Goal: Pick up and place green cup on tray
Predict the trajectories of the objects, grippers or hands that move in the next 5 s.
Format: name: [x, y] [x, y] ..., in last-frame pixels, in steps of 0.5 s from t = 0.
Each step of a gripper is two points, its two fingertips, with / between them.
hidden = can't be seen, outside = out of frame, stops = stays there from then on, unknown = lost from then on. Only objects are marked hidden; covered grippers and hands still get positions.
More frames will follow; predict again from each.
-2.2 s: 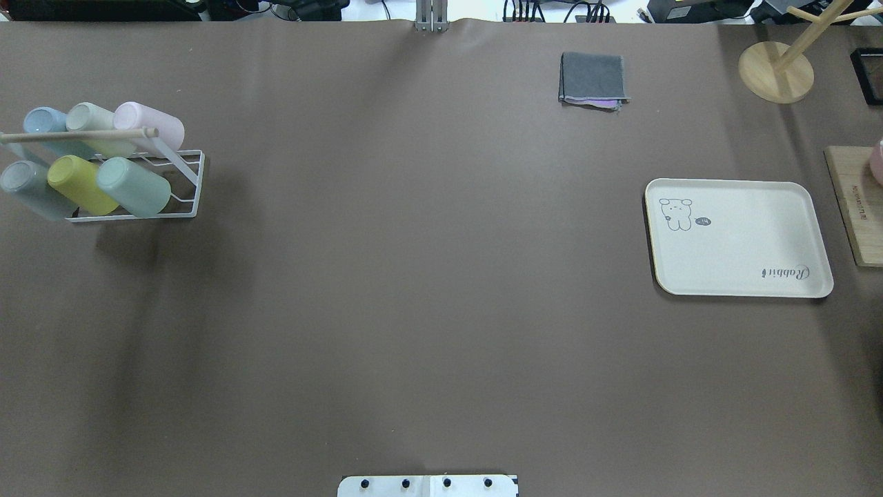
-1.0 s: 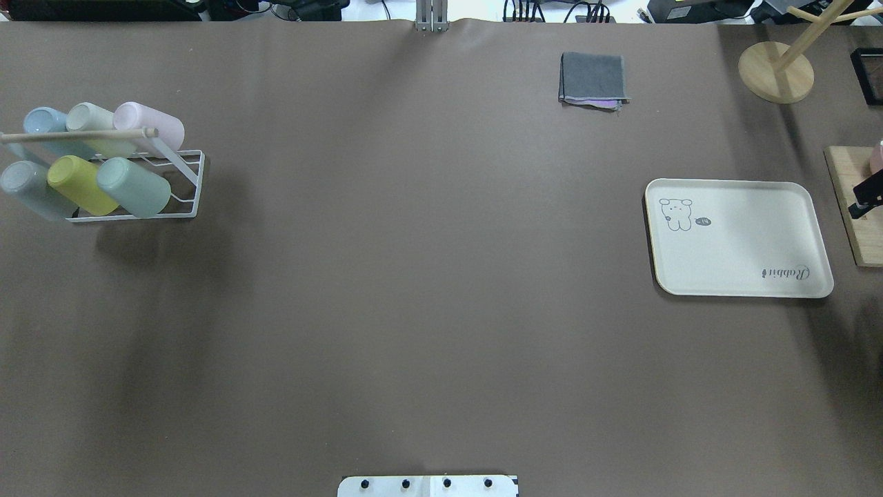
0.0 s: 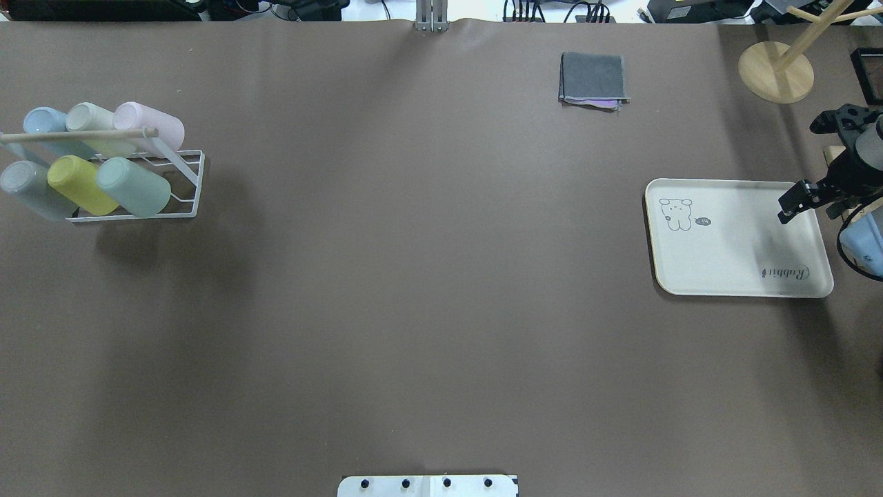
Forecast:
white rabbit tray: [738, 237] [738, 237] [738, 237] [738, 237] [738, 237] [739, 237] [740, 239] [742, 243] [738, 242] [742, 226] [744, 207]
robot's left gripper: outside outside/[12, 129] [97, 124]/[133, 176] [145, 145]/[146, 210] [138, 198]/[116, 249] [143, 208]/[101, 243] [166, 210]/[119, 237] [163, 207]/[112, 229] [165, 202]/[113, 224] [158, 187]/[108, 210] [166, 179]/[115, 201]
robot's right gripper: [781, 221]/[827, 217] [779, 226]/[821, 221] [797, 226]/[837, 223] [812, 240]/[843, 239] [816, 244]/[837, 243] [818, 246]/[832, 245] [817, 247]/[828, 246] [821, 247]/[824, 247] [819, 246]/[823, 245] [830, 232]/[833, 233] [834, 219]/[836, 220]

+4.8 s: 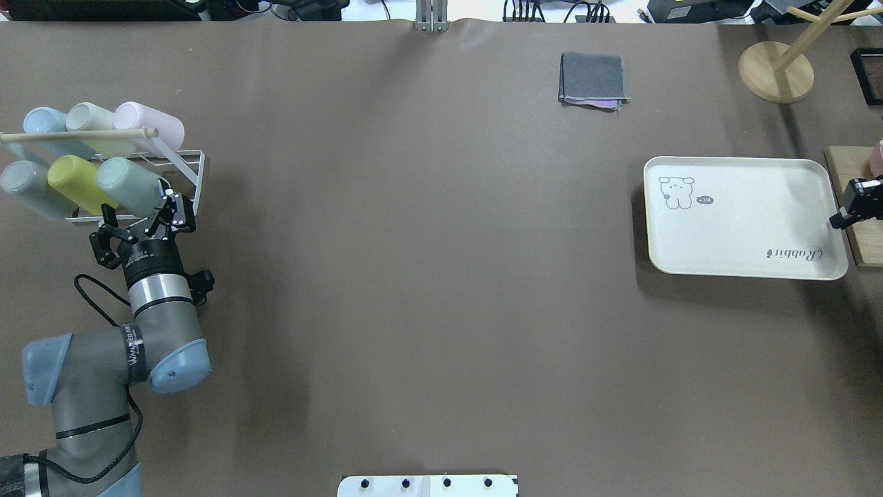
green cup: [134, 186] [134, 186] [133, 186] [118, 177] [103, 168] [82, 151] [57, 117] [111, 118] [205, 149] [292, 181] [342, 206]
white rabbit tray: [745, 217] [734, 195] [676, 179] [598, 193] [520, 207] [451, 226] [406, 254] [383, 269] stops
robot's left gripper: [161, 182]/[110, 204] [167, 177]/[116, 199] [162, 173]/[113, 194] [154, 165]/[115, 180] [135, 159]/[95, 175] [120, 144]/[77, 160] [87, 103]/[48, 125] [131, 95]/[117, 125] [215, 125]/[231, 162] [286, 162]/[309, 198] [346, 186]/[369, 220]
robot's right gripper: [833, 226]/[835, 226] [825, 207]/[827, 208] [762, 184]/[764, 185] [672, 179]/[674, 179] [602, 197]/[605, 197] [543, 224]/[545, 224] [495, 251]/[498, 251] [469, 273]/[472, 273] [468, 278]/[471, 278] [460, 268]/[489, 272] [492, 231]/[539, 236]

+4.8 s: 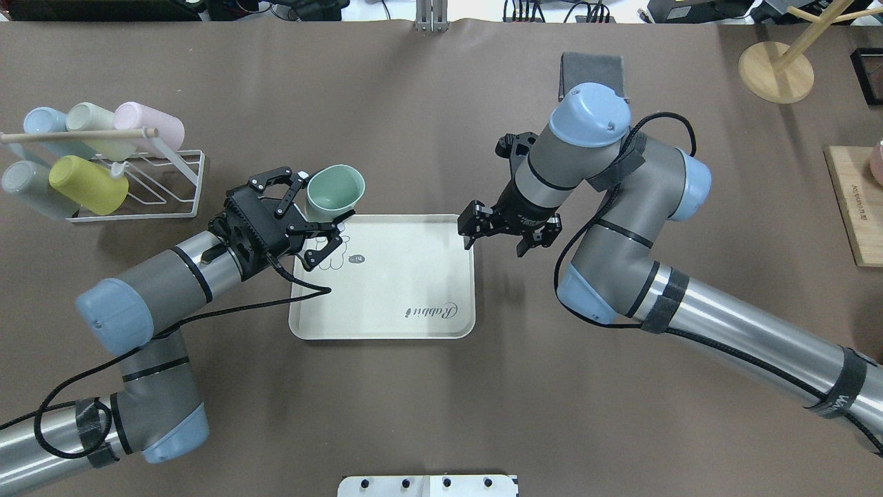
green cup: [333, 195] [353, 219] [373, 242] [383, 243] [387, 242] stops
robot's left gripper: [325, 175]/[350, 210] [359, 203]/[380, 235] [374, 226]/[393, 257] [381, 228]/[400, 257] [384, 227]/[404, 256] [380, 225]/[402, 258] [374, 222]/[401, 262] [379, 180]/[411, 223] [329, 93]/[370, 132] [157, 28]/[208, 58] outside/[31, 50]
robot's right gripper: [467, 249]/[512, 255] [530, 225]/[576, 227] [619, 229]/[665, 224] [737, 236]/[782, 227] [845, 243]/outside outside outside outside outside stops

